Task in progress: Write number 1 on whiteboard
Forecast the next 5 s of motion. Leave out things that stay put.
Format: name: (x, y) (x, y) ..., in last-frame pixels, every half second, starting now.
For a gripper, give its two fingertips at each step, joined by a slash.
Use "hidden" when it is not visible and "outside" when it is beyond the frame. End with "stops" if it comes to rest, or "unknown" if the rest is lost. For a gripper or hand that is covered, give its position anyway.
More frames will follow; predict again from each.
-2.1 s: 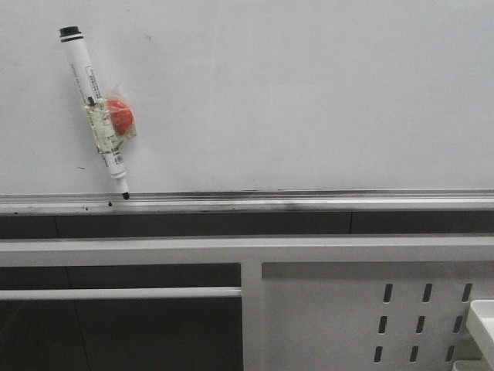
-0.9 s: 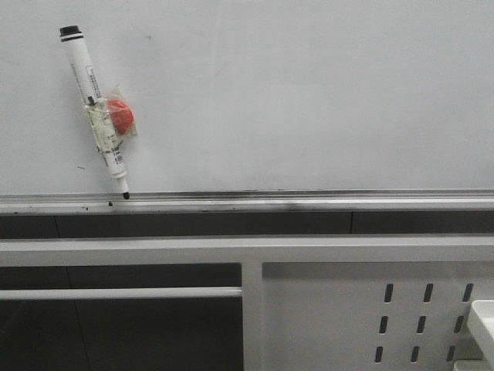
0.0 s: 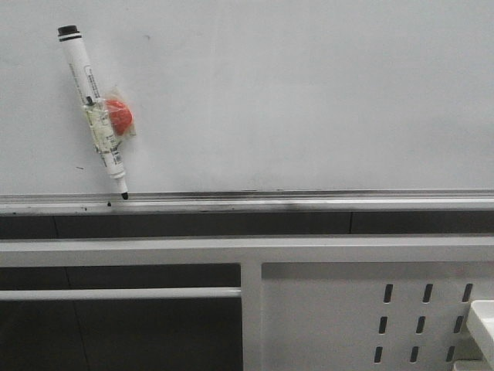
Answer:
white marker with taped red magnet: (100, 112) (100, 112) (100, 112) (100, 112) (112, 118) (167, 144) (203, 147) (212, 135) (223, 132) (221, 122) (227, 77)
left gripper: outside outside outside (128, 164)/(96, 158) (157, 163)/(125, 157) (192, 204)/(166, 189) (203, 212)/(178, 182) (200, 193)/(179, 157) (214, 185)/(193, 147) (211, 176)/(186, 133) (198, 142)/(160, 79)
right gripper: outside outside outside outside outside outside (337, 88)/(321, 65) (289, 100)/(277, 79) (227, 114)/(219, 96) (230, 97)/(223, 78) (225, 57)/(219, 39)

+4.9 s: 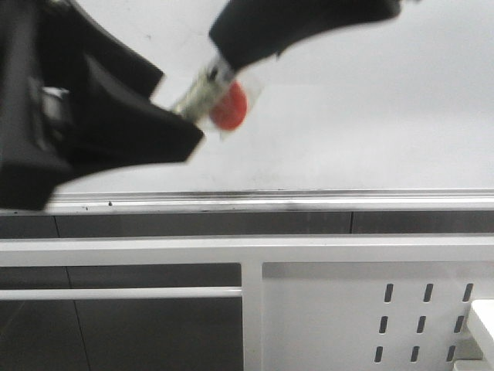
white marker with taped red magnet: (211, 86) (288, 42) (340, 6) (305, 9) (300, 60) (274, 116) (226, 127) (182, 95) (174, 98) (137, 62) (106, 38)
left gripper: (198, 142)/(160, 79) outside outside outside outside outside (119, 161)/(107, 110) (151, 195)/(137, 139) (149, 185)/(126, 148) (131, 133)/(110, 111) (117, 97)/(98, 87)
right gripper: (225, 57)/(219, 39) outside outside outside (317, 37)/(319, 25) (286, 94)/(286, 75) (239, 94)/(232, 74) (193, 56)/(183, 34) (181, 59)/(170, 34) outside outside

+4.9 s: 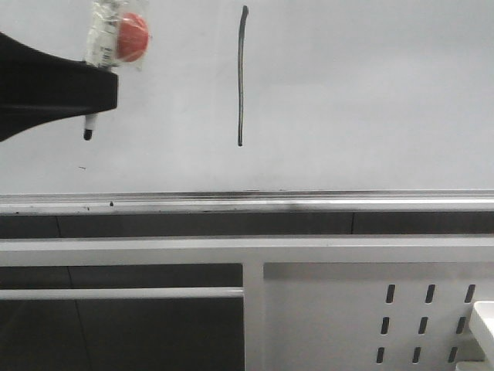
white marker with taped red magnet: (108, 32) (99, 61) (100, 80) (110, 134) (114, 122) (118, 109) stops
left gripper: (116, 91)/(96, 81) (124, 119)/(104, 113) (132, 134)/(110, 128) (129, 189)/(107, 181) (135, 176)/(114, 169) (142, 164)/(121, 157) (152, 155)/(113, 147) (114, 179)/(86, 170) (69, 191)/(45, 185) (96, 152)/(69, 144) (140, 101)/(110, 89)

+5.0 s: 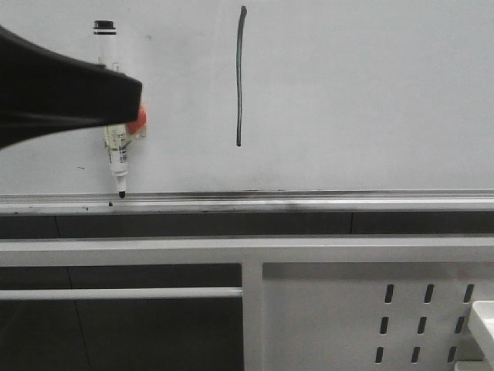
left gripper: (140, 101)/(110, 89) (4, 3)/(0, 0) outside outside outside outside outside outside outside outside outside

